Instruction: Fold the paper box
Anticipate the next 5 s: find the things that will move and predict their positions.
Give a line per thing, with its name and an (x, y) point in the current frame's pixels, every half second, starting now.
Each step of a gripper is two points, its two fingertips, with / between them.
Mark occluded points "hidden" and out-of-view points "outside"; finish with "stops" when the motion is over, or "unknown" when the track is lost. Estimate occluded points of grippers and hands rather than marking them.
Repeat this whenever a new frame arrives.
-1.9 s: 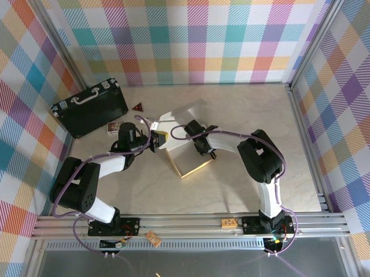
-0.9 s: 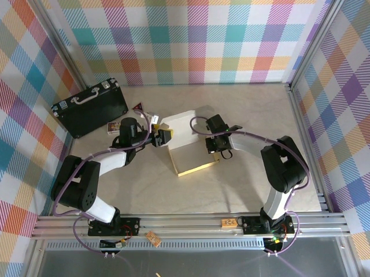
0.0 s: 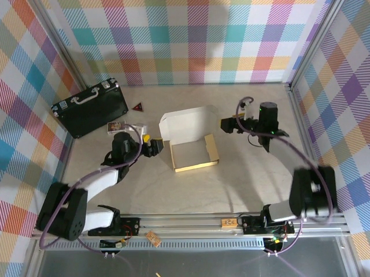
tan and white paper box: (190, 138) (188, 136) (183, 137) (178, 145) (173, 144) (174, 138) (175, 136) (176, 136) (180, 136) (181, 137) (181, 141)
robot's left gripper: (149, 136)/(162, 139) (163, 126)/(163, 126) (160, 133)/(161, 133) (160, 139)/(161, 139) (171, 143)/(171, 143) (135, 130)/(155, 134) (146, 140)/(158, 141) (146, 126)/(156, 127) (155, 126)/(156, 126) (158, 127)/(159, 127) (159, 133)/(159, 133)
robot's right gripper: (219, 122)/(231, 118) (206, 122)/(207, 121) (202, 131)/(202, 131) (201, 137)/(202, 137) (192, 135)/(193, 135) (200, 129)/(200, 129) (200, 123)/(201, 123) (204, 124)/(204, 124) (205, 122)/(205, 121) (203, 124)/(203, 123) (203, 131)/(203, 131)

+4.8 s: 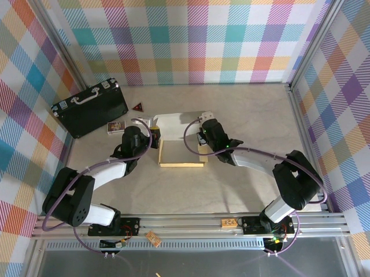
robot's left gripper: (159, 129)/(159, 129) (159, 135)/(159, 135) (159, 141)/(159, 141) (159, 152)/(160, 152) (157, 154)/(161, 155) (130, 135)/(148, 133) (146, 136)/(159, 135) (155, 136)/(164, 135) (150, 135)/(160, 135) (145, 138)/(156, 138) (145, 138)/(156, 138)
robot's right gripper: (203, 128)/(203, 128) (202, 134)/(203, 134) (201, 142)/(202, 141) (202, 150)/(202, 150) (198, 152)/(202, 151) (221, 141)/(235, 139) (204, 148)/(209, 152) (197, 146)/(200, 147) (205, 146)/(211, 146) (207, 146)/(211, 146) (205, 151)/(215, 150)

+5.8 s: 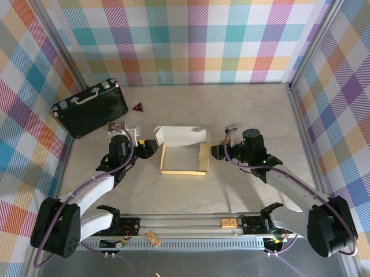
robot's left gripper: (145, 141)/(156, 141) (147, 147)/(158, 146) (155, 160)/(163, 159) (158, 156)/(163, 155) (158, 155)/(164, 154) (153, 150)/(166, 149) (130, 149)/(149, 148) (146, 148)/(158, 151) (157, 145)/(158, 145) (159, 142)/(160, 142) (160, 140)/(160, 140)
robot's right gripper: (211, 147)/(221, 143) (204, 137)/(206, 136) (197, 134)/(198, 134) (198, 132)/(198, 132) (199, 138)/(199, 138) (203, 148)/(204, 148) (203, 145)/(204, 145) (203, 141)/(204, 141) (202, 142)/(202, 142) stops

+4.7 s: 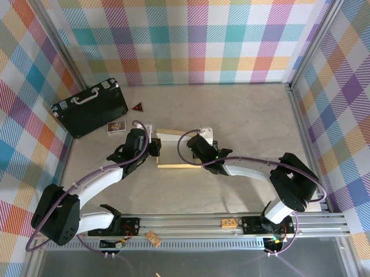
tan and white paper box: (179, 149) (177, 149) (178, 151) (180, 152) (186, 148) (188, 148) (187, 146) (188, 146) (188, 148) (187, 151) (186, 152)
robot's left gripper: (159, 141)/(160, 141) (163, 143)/(164, 143) (160, 150)/(163, 150) (141, 135)/(159, 136) (172, 144)/(182, 142) (175, 147)/(185, 145) (177, 145)/(187, 142) (172, 127)/(184, 124) (176, 141)/(187, 137) (172, 143)/(186, 142) (167, 148)/(180, 141)
robot's right gripper: (202, 143)/(202, 143) (199, 143)/(199, 143) (201, 147)/(201, 147) (202, 150)/(202, 150) (200, 156)/(209, 155) (215, 158)/(231, 157) (199, 151)/(203, 153) (202, 149)/(207, 152) (210, 143)/(216, 147) (206, 146)/(209, 150) (206, 147)/(208, 149)

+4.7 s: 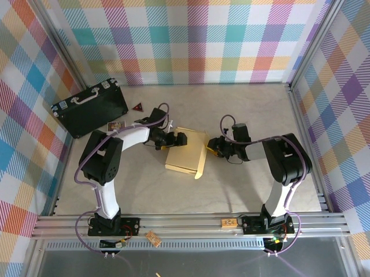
tan and white paper box: (187, 152) (186, 152) (185, 151) (185, 152) (185, 153) (184, 153) (188, 151) (191, 148) (186, 137) (181, 129) (178, 126)
robot's left gripper: (169, 147)/(185, 144) (167, 147)/(179, 138) (160, 157)/(175, 149) (160, 159)/(176, 152) (161, 159)/(176, 152) (161, 159)/(175, 149) (172, 153)/(181, 143) (184, 148)/(187, 144) (173, 130)/(176, 124) (166, 125)/(167, 119) (168, 127)/(169, 120)
robot's right gripper: (206, 147)/(209, 150) (206, 148)/(207, 149) (205, 148)/(207, 149) (207, 149)/(211, 151) (200, 150)/(207, 155) (202, 150)/(202, 150) (203, 151)/(203, 151) (206, 147)/(210, 151) (201, 160)/(211, 137) (179, 164)/(179, 144) (180, 154)/(184, 133)

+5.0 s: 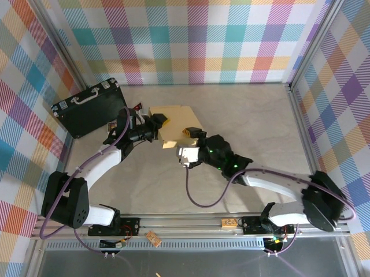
tan and white paper box: (178, 126) (180, 128) (190, 132) (199, 136) (200, 136) (195, 136) (191, 134) (180, 110) (175, 102) (177, 99) (180, 102)
robot's left gripper: (168, 127)/(169, 120) (167, 131)/(168, 115) (122, 99)/(136, 97) (175, 130)/(176, 148) (183, 129)/(186, 147) (188, 130)/(189, 142) (184, 134)/(184, 139) (173, 112)/(174, 113) (165, 103)/(165, 101) (170, 101)/(168, 97) (172, 104)/(171, 101)
robot's right gripper: (180, 154)/(184, 133) (179, 138)/(181, 130) (200, 139)/(203, 131) (204, 136)/(204, 129) (209, 136)/(208, 129) (203, 137)/(201, 128) (220, 121)/(229, 106) (217, 157)/(226, 152) (214, 146)/(221, 130) (201, 151)/(202, 139) (204, 142)/(205, 133)

